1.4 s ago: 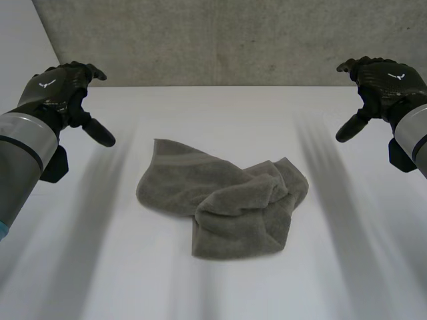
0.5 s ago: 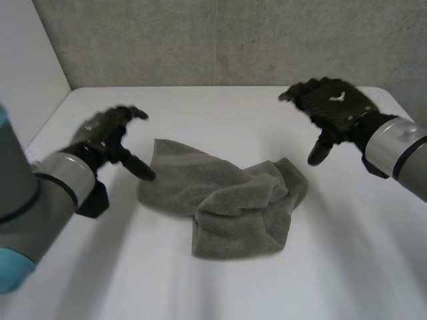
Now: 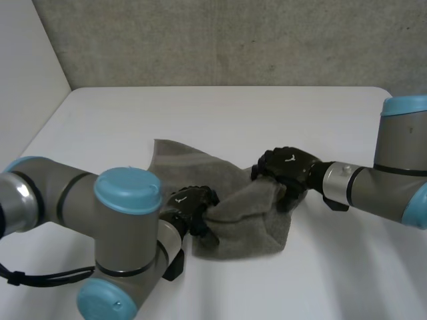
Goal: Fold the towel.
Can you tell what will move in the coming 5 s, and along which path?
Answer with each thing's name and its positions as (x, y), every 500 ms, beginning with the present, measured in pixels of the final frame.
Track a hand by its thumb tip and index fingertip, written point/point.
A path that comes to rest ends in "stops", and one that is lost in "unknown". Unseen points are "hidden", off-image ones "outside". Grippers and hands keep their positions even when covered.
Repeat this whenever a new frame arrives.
gray towel: (223, 199) (227, 200) (231, 201) (238, 153) (204, 41) (204, 176) (215, 179) (214, 179) (218, 173) (224, 167) (230, 160)
left hand: (216, 243)/(217, 202) (212, 234)/(213, 201) (208, 225)/(209, 199) (195, 155)/(200, 124) (168, 39)/(177, 12) (187, 257)/(216, 217) (163, 190)/(185, 155) (145, 197)/(162, 161) (140, 200)/(154, 162) (139, 202)/(151, 160) (137, 204)/(148, 159)
right hand: (282, 208)/(254, 177) (287, 193)/(262, 169) (292, 178)/(271, 161) (294, 107)/(279, 91) outside (295, 202)/(274, 181) (319, 191)/(288, 161) (259, 201)/(226, 175) (262, 189)/(231, 158) (281, 170)/(252, 133) (300, 152)/(274, 107)

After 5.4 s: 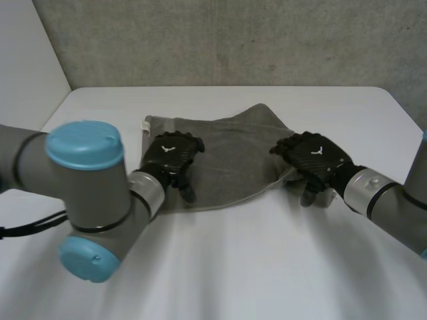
gray towel: (230, 160) (230, 160) (232, 155) (224, 158) (217, 161) (209, 160) (205, 168) (208, 189) (208, 193) (209, 192) (213, 183)
left hand: (191, 199)/(202, 149) (219, 214)/(223, 169) (206, 198)/(206, 175) (178, 183)/(178, 161) (150, 168)/(150, 147) (129, 160)/(131, 140) (125, 182)/(131, 162) (130, 215)/(138, 195) (136, 219)/(140, 199) (133, 215)/(137, 196) (128, 204)/(136, 187)
right hand: (305, 203)/(272, 151) (284, 181)/(270, 165) (275, 143)/(267, 131) (283, 175)/(272, 156) (291, 206)/(278, 182) (305, 206)/(293, 184) (314, 189)/(304, 178) (305, 215)/(291, 203) (302, 235)/(283, 210) (301, 242)/(278, 206) (316, 210)/(296, 187)

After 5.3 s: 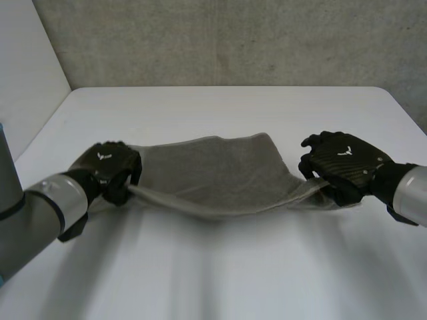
gray towel: (215, 178) (225, 173) (235, 169) (238, 172) (240, 177) (245, 189) (248, 203) (240, 201) (230, 197) stops
left hand: (125, 198)/(135, 181) (130, 207)/(147, 178) (135, 217)/(159, 175) (126, 213)/(149, 172) (114, 206)/(134, 169) (98, 193)/(114, 165) (95, 181)/(108, 162) (109, 181)/(122, 160) (107, 181)/(120, 159) (104, 189)/(125, 145) (112, 205)/(133, 153)
right hand: (325, 191)/(307, 176) (320, 195)/(301, 177) (316, 199)/(295, 178) (327, 203)/(307, 183) (342, 207)/(323, 188) (355, 206)/(334, 189) (350, 193)/(327, 178) (331, 178)/(311, 163) (320, 170)/(298, 153) (330, 174)/(295, 131) (347, 209)/(313, 163)

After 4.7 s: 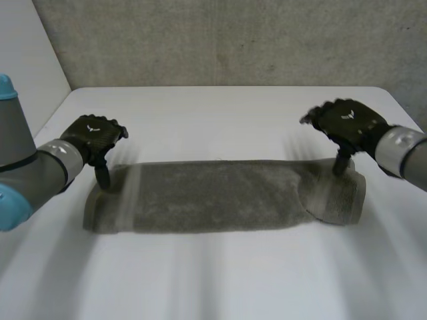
gray towel: (227, 196) (227, 196) (236, 196) (244, 196) (251, 196) (264, 196) (272, 195) (258, 197) (242, 199) stops
left hand: (105, 186)/(126, 136) (117, 218)/(138, 165) (119, 219)/(139, 166) (119, 221)/(140, 168) (121, 222)/(141, 169) (123, 226)/(143, 170) (122, 225)/(141, 168) (121, 222)/(138, 165) (142, 209)/(157, 151) (177, 227)/(192, 171) (169, 255)/(185, 200)
right hand: (337, 173)/(302, 121) (354, 234)/(321, 191) (371, 234)/(332, 186) (390, 235)/(349, 182) (402, 218)/(381, 187) (416, 199)/(397, 181) (373, 155)/(354, 135) (284, 169)/(253, 137) (262, 210)/(218, 165) (310, 222)/(277, 178) (314, 229)/(294, 199)

